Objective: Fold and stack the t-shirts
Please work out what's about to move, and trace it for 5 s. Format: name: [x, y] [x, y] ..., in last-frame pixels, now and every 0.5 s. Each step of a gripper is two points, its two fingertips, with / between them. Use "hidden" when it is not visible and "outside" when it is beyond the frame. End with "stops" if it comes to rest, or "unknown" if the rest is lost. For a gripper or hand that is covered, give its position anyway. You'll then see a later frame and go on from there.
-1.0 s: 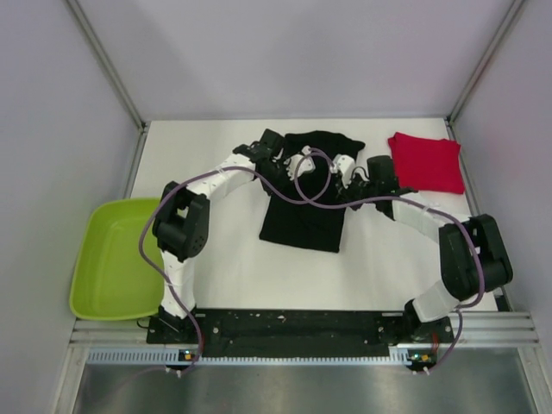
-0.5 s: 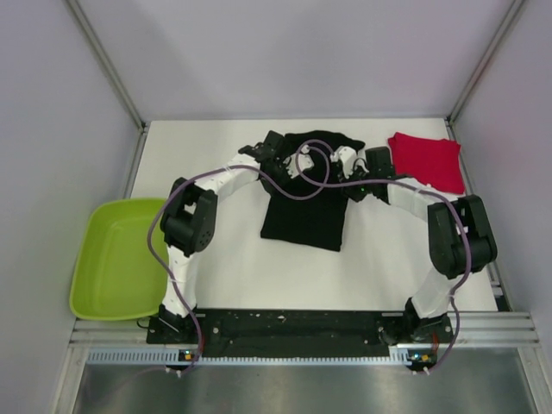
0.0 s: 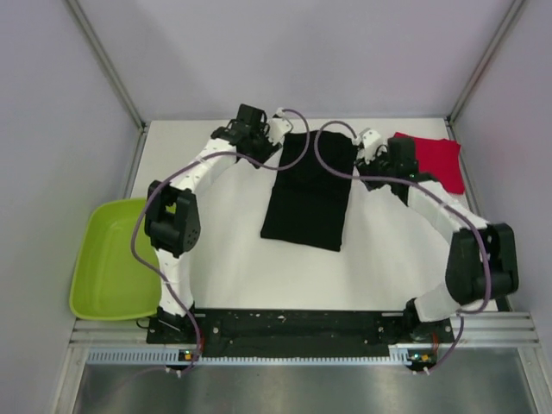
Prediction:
black t-shirt: [311, 191] [311, 191] [311, 191] [311, 208] [300, 227] [311, 213] [311, 205] [310, 203] [310, 203] [310, 203] [316, 200]
robot's left gripper: [259, 153]/[266, 163] [273, 223]/[271, 244] [270, 233]/[270, 233] [257, 244]/[257, 244] [257, 221]/[257, 221] [279, 173]/[279, 173] [279, 170]/[279, 170] [254, 154]/[263, 165] [265, 174]/[285, 181] [283, 196]/[283, 196] [276, 194]/[290, 191]
robot's right gripper: [359, 178]/[369, 171] [337, 257]/[338, 240] [336, 246]/[336, 245] [334, 261]/[334, 261] [349, 233]/[349, 233] [359, 191]/[360, 190] [353, 177]/[354, 177] [350, 163]/[363, 159] [334, 181]/[355, 182] [329, 191]/[334, 193] [336, 190]/[336, 190]

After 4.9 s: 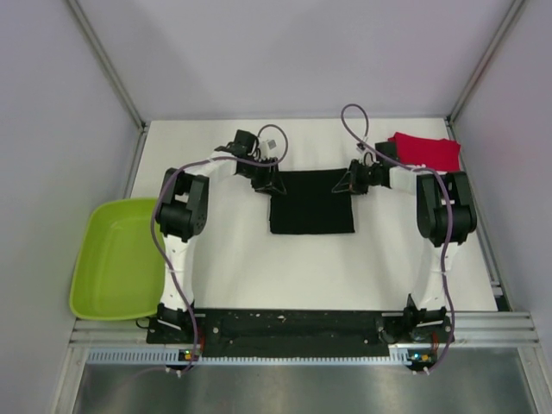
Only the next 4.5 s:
black t-shirt: [311, 202] [346, 190] [387, 162] [413, 157] [424, 157] [428, 160] stops
robot's left gripper: [278, 194]/[286, 193] [248, 182]/[269, 182] [241, 174]/[263, 177] [239, 173]/[262, 178] [237, 173]/[260, 178] [235, 175]/[258, 180] [222, 178]/[245, 188] [199, 205]/[224, 212] [189, 193]/[216, 196] [188, 193]/[215, 196]
robot's right gripper: [334, 191]/[334, 191] [362, 176]/[363, 176] [401, 138]/[402, 137] [434, 129]/[435, 129] [451, 131]/[452, 130] [450, 147]/[481, 141] [400, 144]/[432, 138] [377, 209]/[406, 205] [382, 204]/[413, 202] [383, 201]/[414, 199]

